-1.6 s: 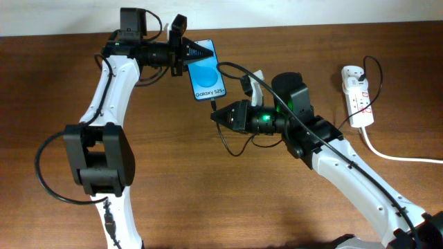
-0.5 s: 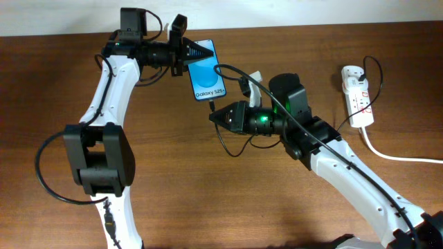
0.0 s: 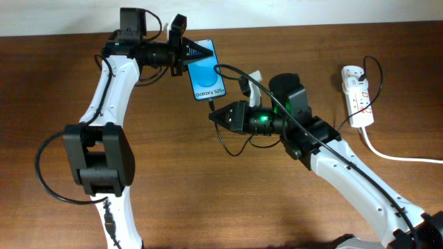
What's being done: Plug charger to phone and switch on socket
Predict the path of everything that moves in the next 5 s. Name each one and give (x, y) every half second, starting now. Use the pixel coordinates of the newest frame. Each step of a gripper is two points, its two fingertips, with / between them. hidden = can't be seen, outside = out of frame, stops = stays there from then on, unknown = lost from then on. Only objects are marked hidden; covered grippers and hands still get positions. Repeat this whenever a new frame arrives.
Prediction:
blue-screen Galaxy phone: (206, 70) (207, 70) (207, 70) (209, 70) (210, 71) (208, 77) (202, 94) (197, 109) (198, 118) (198, 121) (196, 125)
black charger cable: (298, 131) (298, 131) (298, 131) (298, 131) (299, 130) (298, 132) (296, 137) (294, 140) stops
robot's left gripper: (212, 55)/(212, 54) (212, 55)/(212, 54) (212, 55)/(213, 54) (216, 56)/(216, 55) (215, 55)/(215, 55) (214, 55)/(214, 55) (204, 87)/(204, 87) (204, 102)/(204, 102) (201, 107)/(201, 107) (204, 111)/(204, 110) (198, 116)/(205, 114)
robot's right gripper: (212, 115)/(212, 115) (213, 115)/(213, 115) (216, 113)/(216, 113) (216, 114)/(216, 114) (212, 113)/(219, 115) (241, 93)/(249, 98) (255, 103)/(266, 108) (257, 107)/(269, 112) stops

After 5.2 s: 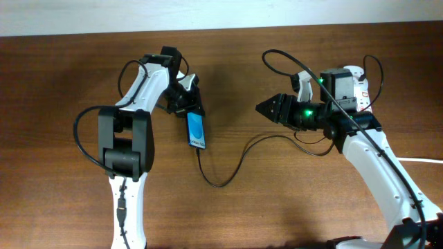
blue-screen Galaxy phone: (195, 126) (192, 127) (186, 125) stops
robot's left gripper: (197, 117)/(204, 115) (189, 120)/(198, 118) (180, 118)/(193, 116) (177, 118)/(191, 116) (174, 118)/(192, 116) (170, 119)/(193, 116) (168, 111)/(192, 108) (157, 63)/(184, 60) (142, 49)/(174, 46) (129, 66)/(164, 63) (122, 67)/(165, 63)
robot's right gripper: (258, 108)/(270, 113) (258, 108)/(270, 113) (258, 108)/(270, 113) (258, 108)/(270, 113) (258, 108)/(270, 113) (258, 108)/(270, 113) (257, 107)/(271, 113) (259, 108)/(283, 113) (279, 112)/(310, 113) (362, 96)/(399, 113) outside

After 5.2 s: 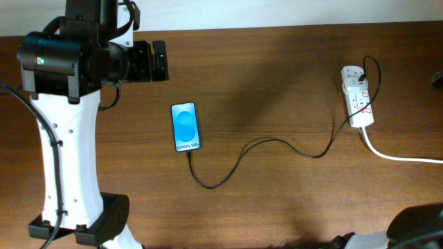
robot's right gripper: (432, 78)/outside (414, 84)/(438, 108) (380, 87)/(408, 103) (376, 94)/(403, 110) (373, 93)/(400, 107) (371, 93)/(398, 107) (371, 93)/(398, 107) (369, 92)/(396, 106) (365, 93)/(392, 107) (365, 93)/(390, 109) (365, 93)/(389, 109)

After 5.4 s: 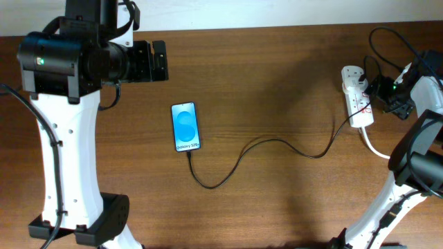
robot's right gripper: (364, 93)/(389, 110) (362, 96)/(387, 112) (372, 92)/(398, 109) (415, 55)/outside (359, 29)/(399, 33) (331, 63)/(376, 58) (314, 125)/(352, 122) (302, 157)/(336, 152) (299, 156)/(331, 151) (314, 139)/(352, 134) (315, 144)/(354, 140)

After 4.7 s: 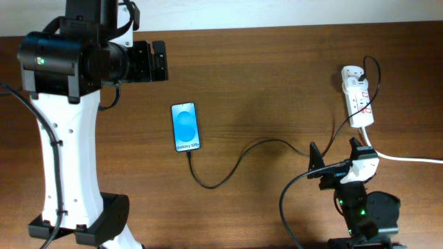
robot's left gripper: (121, 67)/(165, 63) (121, 67)/(165, 63) (121, 67)/(165, 63) (121, 67)/(165, 63) (115, 67)/(159, 63) (123, 70)/(163, 66) (112, 111)/(151, 108) (107, 139)/(145, 136) (111, 149)/(151, 149) (113, 158)/(150, 157) (114, 158)/(151, 158)
robot's right gripper: (313, 143)/(351, 139) (317, 143)/(356, 138) (307, 151)/(343, 148) stops

